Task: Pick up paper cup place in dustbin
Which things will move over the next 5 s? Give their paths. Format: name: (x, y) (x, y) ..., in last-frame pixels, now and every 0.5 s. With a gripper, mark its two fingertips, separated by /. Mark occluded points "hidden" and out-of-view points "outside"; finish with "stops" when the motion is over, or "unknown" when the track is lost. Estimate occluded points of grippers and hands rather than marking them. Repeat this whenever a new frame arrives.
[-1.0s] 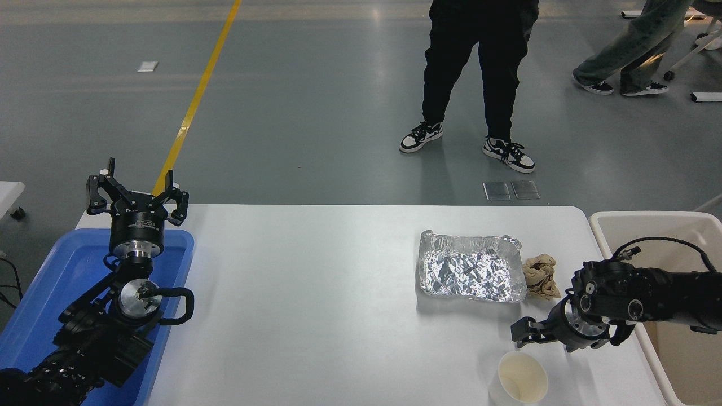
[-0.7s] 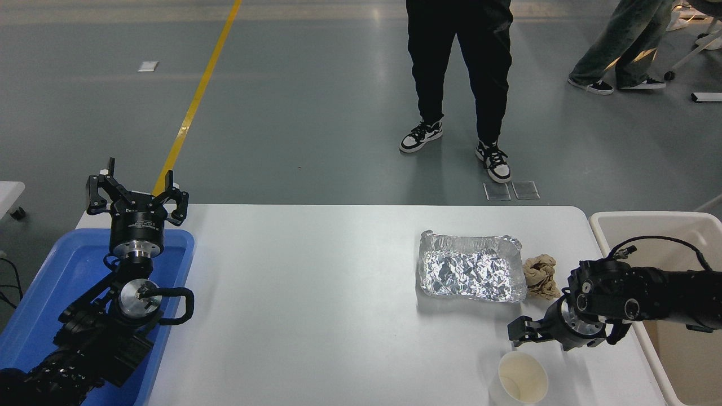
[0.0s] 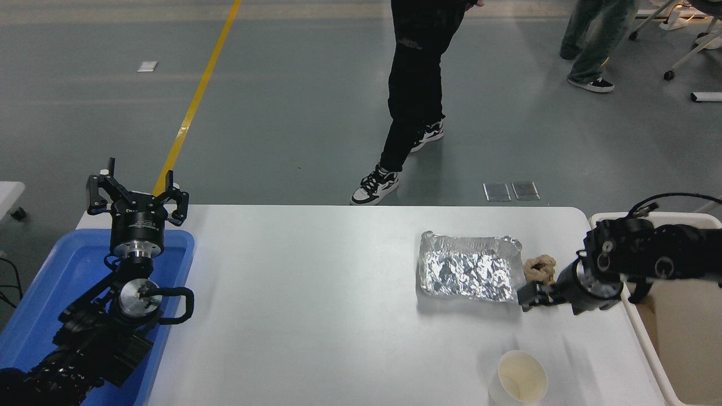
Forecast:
white paper cup: (519, 379) (519, 379) (519, 379) (519, 379) (519, 379) (519, 379) (519, 379) (535, 379) (574, 331) (615, 226) (642, 210)
robot's right gripper: (528, 314)/(574, 317) (591, 260)/(650, 261) (624, 236)/(699, 233) (594, 253)/(670, 250) (565, 319)/(632, 320) (540, 361)/(597, 361) (550, 393)/(564, 393) (558, 390)/(558, 390) (596, 339)/(596, 339) (641, 239)/(641, 239) (669, 219)/(669, 219)

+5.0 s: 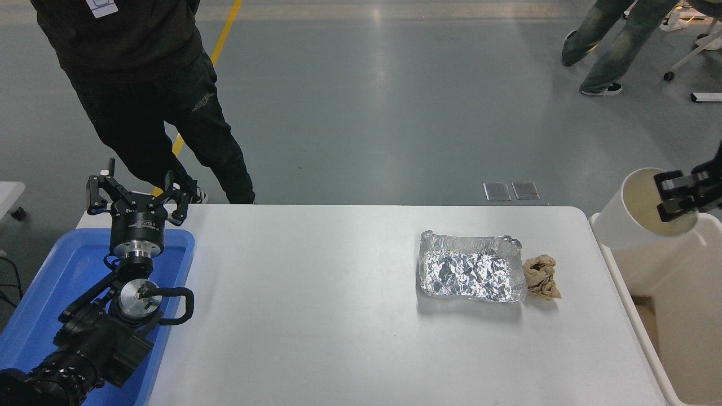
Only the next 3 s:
white paper cup: (643, 210) hidden hidden (702, 292) hidden hidden hidden
robot's right gripper: (671, 219)/(671, 219) outside outside (694, 307)/outside (690, 289)/outside (646, 225)/(705, 241) (529, 205)/(588, 207)

